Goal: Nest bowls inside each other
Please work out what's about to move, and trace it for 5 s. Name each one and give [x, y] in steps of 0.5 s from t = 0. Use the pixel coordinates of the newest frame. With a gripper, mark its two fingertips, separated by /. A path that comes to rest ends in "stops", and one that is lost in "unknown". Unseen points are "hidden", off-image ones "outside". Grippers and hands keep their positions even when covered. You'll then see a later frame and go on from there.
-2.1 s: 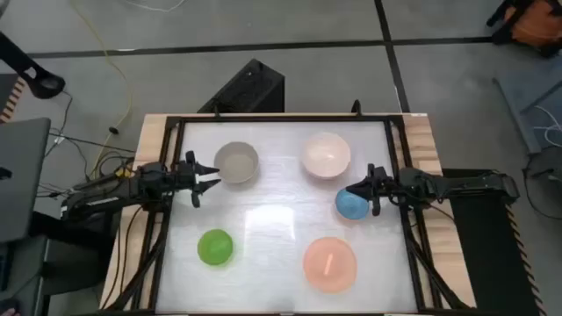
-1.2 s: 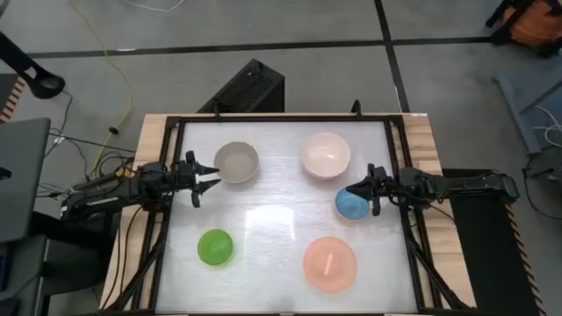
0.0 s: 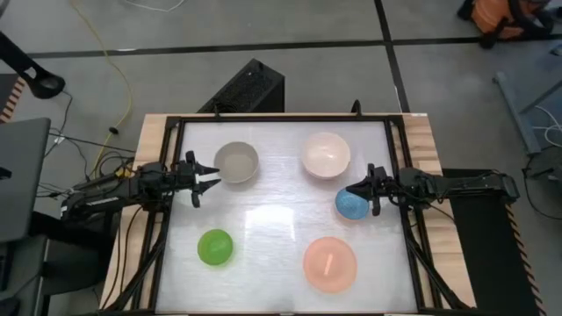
peach bowl: [329, 264] [329, 264] [329, 264] [329, 264] [329, 264] [329, 264] [329, 264] [329, 264] [330, 265] [329, 249] [321, 196]
robot's right gripper: [345, 190]/[345, 189] [347, 179]/[347, 178] [354, 170]/[353, 168] [357, 171]/[357, 168] [322, 195]/[323, 188] [337, 230]/[344, 216] [346, 256]/[357, 244] [348, 259]/[358, 247] [346, 256]/[352, 249] [341, 239]/[341, 239] [330, 177]/[330, 177]

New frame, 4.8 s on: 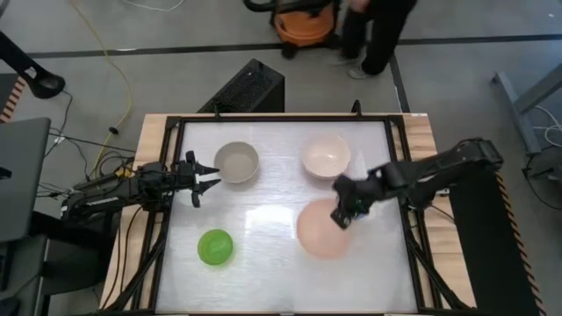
peach bowl: [324, 228] [318, 159] [321, 157] [324, 155] stops
robot's right gripper: [334, 210]/[334, 210] [331, 151]/[331, 151] [342, 144]/[342, 144] [342, 148]/[342, 148] [342, 149]/[346, 147] [344, 148]/[352, 145] [345, 137]/[348, 135] [354, 137]/[354, 137] [352, 147]/[352, 147] [346, 135]/[346, 135] [335, 133]/[335, 133]

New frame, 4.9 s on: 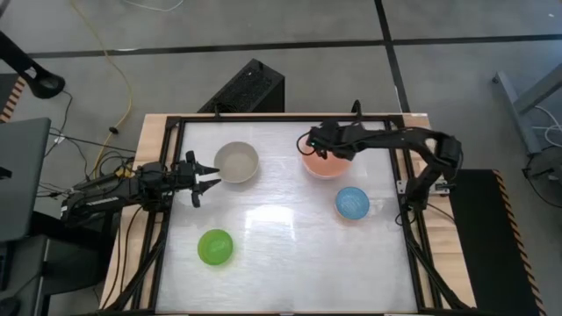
gray bowl: [236, 162] [236, 162] [236, 162] [236, 162] [236, 162] [236, 162] [236, 162] [237, 164] [246, 159] [277, 144] [318, 144]
robot's right gripper: [337, 132]/[337, 132] [330, 135]/[330, 135] [318, 167]/[318, 167] [322, 169]/[322, 169] [282, 152]/[283, 152] [251, 150]/[258, 143] [251, 151]/[261, 143] [252, 155]/[257, 151] [252, 142]/[253, 142] [300, 116]/[300, 115] [334, 132]/[334, 132]

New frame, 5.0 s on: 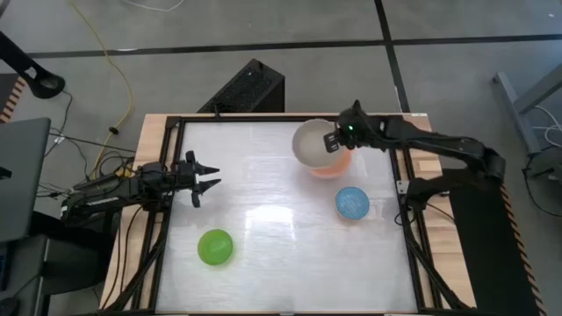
gray bowl: [318, 144] [324, 147] [326, 150] stops
robot's right gripper: [334, 132]/[334, 132] [340, 137]/[341, 137] [343, 141]/[343, 141] [340, 144]/[344, 143] [339, 139]/[347, 137] [335, 139]/[343, 137] [308, 182]/[308, 181] [328, 207]/[330, 205] [339, 205]/[344, 202] [334, 214]/[346, 207] [339, 216]/[343, 213]

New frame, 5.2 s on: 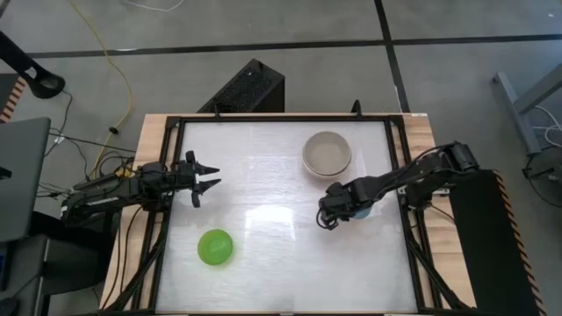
blue bowl: [355, 203] [350, 190] [340, 154] [333, 143] [331, 147] stops
robot's right gripper: [339, 214]/[340, 213] [335, 201]/[335, 200] [316, 162]/[316, 162] [315, 160]/[315, 160] [319, 163]/[320, 162] [319, 161]/[319, 160] [320, 161]/[320, 161] [321, 164]/[322, 164] [322, 165]/[323, 164] [319, 163]/[323, 158] [314, 162]/[319, 154]

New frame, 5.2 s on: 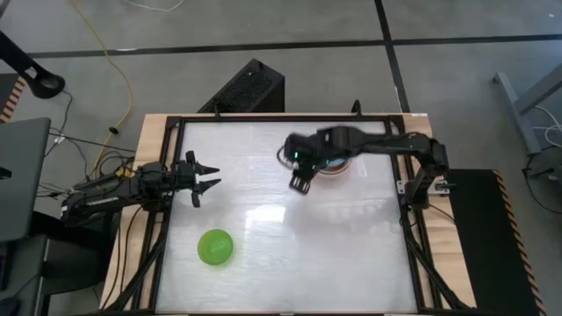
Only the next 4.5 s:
green bowl: [215, 247] [215, 247] [215, 247] [215, 247] [214, 246] [208, 246] [194, 249] stops
robot's right gripper: [295, 175]/[299, 166] [256, 228]/[253, 218] [237, 253]/[230, 244] [234, 258]/[227, 251] [234, 256]/[227, 250] [225, 253]/[220, 249] [226, 248]/[226, 248] [229, 244]/[229, 244] [217, 232]/[218, 227] [207, 234]/[213, 219]

